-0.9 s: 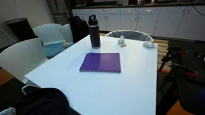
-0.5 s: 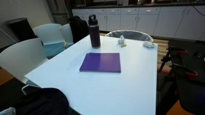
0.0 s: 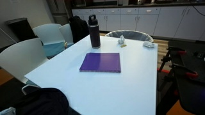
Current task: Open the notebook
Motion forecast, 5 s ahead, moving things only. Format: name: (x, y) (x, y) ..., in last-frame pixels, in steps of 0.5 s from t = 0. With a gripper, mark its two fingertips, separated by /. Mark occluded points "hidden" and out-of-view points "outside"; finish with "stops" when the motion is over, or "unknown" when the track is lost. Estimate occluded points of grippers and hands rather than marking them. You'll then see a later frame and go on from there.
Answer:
gripper: outside outside (122, 17)/(122, 11) (122, 19)/(122, 13) (120, 32)/(119, 27) (118, 46)/(116, 44) (116, 51)/(114, 50) (116, 53)/(113, 52) (115, 54)/(114, 53) (115, 53)/(115, 53) (112, 50)/(112, 50)

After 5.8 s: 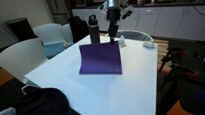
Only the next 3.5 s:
purple spiral notebook: (101, 59) (97, 61) (97, 62) (96, 64) (94, 68) (95, 84) stops
gripper: (112, 44)/(112, 44) (110, 49)/(110, 49) (110, 51)/(110, 51) (110, 54)/(110, 54) (107, 65)/(107, 66) (102, 72)/(105, 74) (95, 58)/(104, 65) (102, 36)/(109, 45)

